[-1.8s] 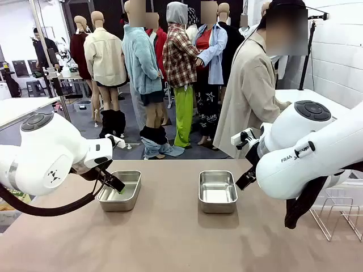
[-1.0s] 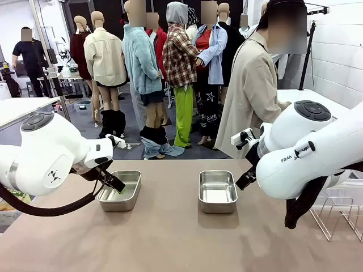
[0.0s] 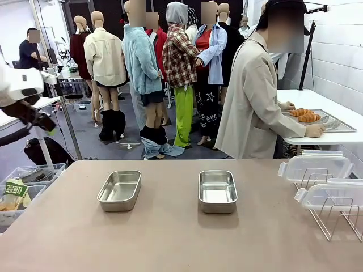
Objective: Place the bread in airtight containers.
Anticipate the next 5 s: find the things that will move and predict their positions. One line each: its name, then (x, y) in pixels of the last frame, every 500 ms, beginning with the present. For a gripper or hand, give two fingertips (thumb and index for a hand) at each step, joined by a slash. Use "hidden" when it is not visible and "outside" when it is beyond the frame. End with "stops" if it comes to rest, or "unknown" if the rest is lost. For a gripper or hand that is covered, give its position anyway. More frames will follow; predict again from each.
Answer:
golden croissant: (309, 118) (309, 118) (309, 118) (309, 118) (300, 116) (286, 115) (271, 115) (257, 116) (223, 121) (202, 130) (196, 135)
golden croissant: (301, 113) (301, 113) (301, 113) (301, 113) (293, 111) (282, 110) (273, 112) (264, 113) (238, 119) (222, 129) (218, 134)
perforated metal tray: (316, 121) (316, 121) (316, 121) (316, 121) (307, 120) (293, 119) (276, 120) (259, 121) (224, 125) (201, 133) (195, 139)
metal tongs: (323, 124) (323, 124) (323, 124) (322, 124) (313, 122) (293, 121) (266, 120) (239, 120) (201, 123) (177, 129) (170, 133)
hand on the left: (324, 127)/(323, 132) (324, 127)/(323, 132) (324, 127)/(323, 132) (323, 127)/(322, 132) (310, 126)/(308, 132) (286, 125)/(283, 131) (256, 124)/(253, 129) (226, 122)/(223, 128) (186, 123)/(184, 129) (164, 126)/(160, 131) (156, 130)/(151, 134)
hand on the right: (291, 108)/(295, 108) (291, 108)/(295, 108) (291, 108)/(295, 108) (291, 108)/(296, 109) (284, 107)/(288, 108) (277, 106)/(281, 107) (273, 107)/(277, 109) (270, 108)/(274, 111) (248, 115)/(255, 119) (237, 124)/(245, 131) (234, 128)/(243, 137)
robot's left gripper: (50, 133)/(27, 123) (39, 132)/(14, 124) stops

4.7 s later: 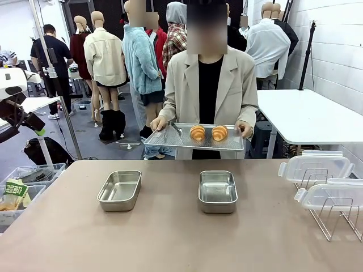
golden croissant: (197, 133) (195, 136) (192, 138) (193, 141) (198, 139) (203, 138) (204, 136) stops
golden croissant: (220, 133) (217, 135) (215, 137) (216, 139) (221, 137) (226, 137) (226, 135) stops
perforated metal tray: (197, 137) (194, 140) (192, 142) (193, 145) (198, 143) (203, 142) (204, 140) (203, 139) stops
metal tongs: (172, 131) (169, 135) (166, 138) (166, 141) (172, 139) (177, 138) (178, 136) (178, 135) stops
hand on the left: (160, 128)/(155, 131) (153, 132)/(149, 136) (147, 136)/(142, 141) (147, 138)/(142, 142) (154, 137)/(148, 141) (159, 136)/(154, 140) (161, 134)/(156, 138) (162, 133)/(156, 137) stops
hand on the right: (236, 128)/(244, 136) (233, 129)/(242, 137) (231, 130)/(240, 138) (231, 131)/(241, 139) (237, 131)/(247, 139) (240, 132)/(251, 140) (241, 131)/(251, 138) stops
robot's left gripper: (41, 133)/(17, 124) (41, 133)/(17, 124) (41, 133)/(17, 124) (41, 133)/(17, 124) (41, 133)/(17, 124) (64, 135)/(41, 127) (94, 153)/(72, 150) (93, 150)/(71, 146) (109, 169)/(88, 166) (119, 183)/(97, 182) (119, 190)/(97, 189)
robot's right gripper: outside outside outside outside outside outside/(339, 101) (307, 139)/(277, 144) (308, 137)/(277, 141) (264, 169)/(237, 174) (255, 187)/(228, 189) (252, 190)/(226, 191)

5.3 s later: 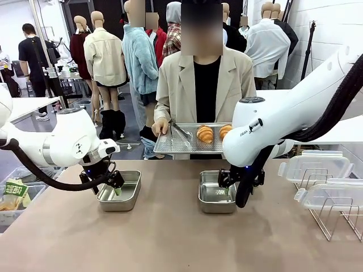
stainless steel container: (120, 190) (121, 191) (122, 191) (124, 192) (124, 193) (126, 187) (127, 172) (125, 161) stops
stainless steel container: (217, 192) (218, 192) (219, 192) (220, 193) (220, 192) (221, 186) (223, 173) (228, 166) stops
golden croissant: (205, 134) (205, 134) (204, 134) (204, 134) (203, 132) (202, 131) (201, 131) (199, 133) (198, 135) (190, 126) (174, 120)
golden croissant: (227, 133) (227, 133) (226, 133) (226, 133) (225, 131) (224, 130) (224, 130) (222, 132) (220, 134) stops
perforated metal tray: (205, 138) (205, 138) (205, 137) (205, 137) (204, 136) (202, 135) (201, 135) (199, 137) stops
metal tongs: (180, 133) (180, 133) (179, 133) (179, 133) (178, 131) (177, 130) (176, 130) (178, 126) (186, 123) (180, 117) (167, 114)
hand on the left: (164, 132)/(158, 135) (164, 132)/(158, 135) (164, 132)/(158, 135) (164, 132)/(158, 135) (163, 128)/(156, 132) (169, 125)/(160, 129) (178, 124)/(167, 127) (178, 118)/(169, 125) (184, 116)/(177, 122) (179, 111)/(172, 118) (168, 109)/(159, 116)
hand on the right: (243, 130)/(251, 137) (243, 130)/(251, 136) (243, 129)/(251, 136) (243, 129)/(251, 136) (242, 128)/(250, 134) (241, 127)/(249, 133) (240, 127)/(248, 134) (239, 129)/(246, 136) (238, 131)/(244, 136) stops
robot's left gripper: (119, 194)/(98, 193) (117, 193)/(104, 192) (112, 193)/(108, 193) (112, 192)/(109, 192) (112, 194)/(109, 194) (113, 194)/(109, 194) (116, 172)/(112, 171) (111, 162)/(107, 162) stops
robot's right gripper: (251, 194)/(226, 195) (245, 195)/(231, 195) (238, 196)/(237, 196) (239, 197)/(238, 197) (239, 196)/(237, 196) (239, 196)/(237, 196) (243, 179)/(242, 179) (248, 171)/(246, 171) stops

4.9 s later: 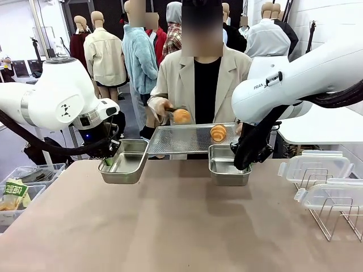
stainless steel container: (124, 162) (124, 162) (124, 162) (124, 162) (124, 162) (124, 162) (124, 162) (124, 162) (121, 170) (117, 184) (113, 196)
golden croissant: (181, 117) (145, 131) (130, 147) (129, 157) (128, 161) (128, 161) (128, 161) (128, 161) (125, 169) (121, 184) (117, 196)
golden croissant: (218, 133) (220, 132) (221, 133) (220, 133) (217, 134) (212, 136) (208, 136) (211, 137) (221, 137) (230, 137) (233, 136)
perforated metal tray: (197, 138) (199, 139) (200, 140) (198, 141) (195, 141) (191, 142) (188, 142) (192, 143) (201, 143) (209, 142) (211, 141)
metal tongs: (173, 112) (143, 122) (132, 130) (128, 131) (143, 126) (169, 123) (169, 125) (174, 126) (186, 126) (197, 126) (200, 125)
hand on the left: (172, 107)/(165, 116) (150, 117)/(137, 120) (140, 122)/(126, 124) (138, 121)/(124, 124) (148, 120)/(139, 126) (164, 125)/(162, 134) (163, 127)/(161, 136) (168, 128)/(166, 136) (180, 127)/(178, 135) (190, 125)/(188, 133) (194, 124)/(192, 131)
hand on the right: (237, 131)/(242, 136) (238, 130)/(244, 136) (238, 130)/(244, 136) (237, 130)/(243, 136) (235, 132)/(241, 137) (230, 133)/(236, 138) (226, 133)/(232, 138) (229, 135)/(235, 140) (239, 135)/(246, 141) (248, 135)/(255, 140) (251, 134)/(258, 140)
robot's left gripper: (111, 163)/(107, 163) (111, 163)/(107, 163) (111, 163)/(107, 163) (111, 163)/(107, 163) (111, 163)/(107, 163) (111, 163)/(107, 163) (111, 163)/(107, 163) (111, 163)/(107, 163) (110, 169)/(106, 169) (103, 193)/(99, 194) (102, 198)/(97, 199)

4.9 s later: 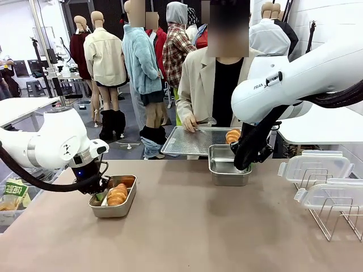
golden croissant: (234, 137) (229, 136) (223, 135) (221, 134) (220, 136) (220, 136) (220, 136) (215, 130) (216, 143) (226, 161) (227, 165)
perforated metal tray: (212, 142) (208, 141) (204, 140) (201, 140) (199, 142) (199, 144) (199, 146) (199, 147) (201, 148) stops
metal tongs: (202, 125) (193, 127) (184, 129) (181, 131) (194, 126) (200, 125) (203, 126) (201, 122) (204, 129) (213, 136) (201, 131)
hand on the left: (196, 124)/(193, 131) (189, 125)/(185, 131) (181, 125)/(176, 131) (179, 126)/(173, 133) (191, 119)/(186, 127) (196, 119)/(191, 127) (198, 121)/(194, 127) (196, 119)/(192, 125) (200, 121)/(194, 129) (208, 124)/(200, 133) (196, 123)/(189, 131)
hand on the right: (252, 134)/(259, 140) (247, 133)/(254, 139) (241, 132)/(248, 138) (238, 132)/(244, 137) (237, 133)/(242, 138) (236, 132)/(240, 137) (235, 131)/(240, 136) (235, 130)/(240, 136) stops
robot's left gripper: (102, 199)/(98, 199) (105, 194)/(94, 194) (109, 185)/(89, 184) (80, 159)/(55, 159) (56, 163)/(30, 167) stops

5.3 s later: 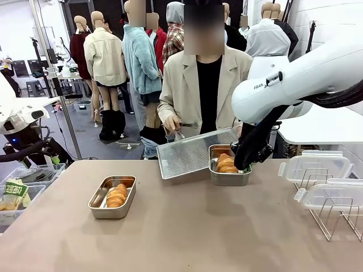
stainless steel container: (229, 165) (229, 165) (229, 165) (229, 167) (232, 188) (234, 190) stops
golden croissant: (227, 165) (227, 165) (227, 165) (227, 166) (231, 188) stops
perforated metal tray: (200, 151) (188, 150) (183, 151) (185, 148) (200, 142) (202, 141) (202, 140) (205, 140) (222, 135) (252, 124) (274, 116)
metal tongs: (183, 128) (182, 134) (180, 138) (185, 136) (203, 135) (198, 136) (195, 136) (200, 136) (219, 132) (250, 121) (273, 115)
hand on the left: (179, 125)/(174, 131) (177, 130)/(173, 137) (175, 133)/(171, 140) (178, 131)/(174, 138) (193, 133)/(189, 138) (187, 131)/(182, 136) (167, 130)/(157, 137) (167, 134)/(159, 141) (188, 134)/(183, 141) (225, 127)/(221, 132) (265, 124)/(260, 128)
hand on the right: (237, 131)/(241, 137) (226, 135)/(232, 140) (222, 137)/(228, 142) (223, 136)/(230, 142) (238, 133)/(245, 139) (240, 132)/(247, 138) (240, 131)/(248, 137) (238, 127)/(245, 133) (244, 120)/(252, 125) (258, 110)/(267, 113) (262, 102)/(269, 104)
robot's right gripper: (248, 170)/(246, 170) (248, 170)/(246, 170) (248, 170)/(246, 170) (248, 172)/(247, 172) (251, 192)/(250, 192) (253, 195)/(250, 195) (261, 190)/(245, 190) (268, 174)/(240, 173) (282, 151)/(252, 151) (339, 138)/(310, 141) (356, 143)/(331, 149)

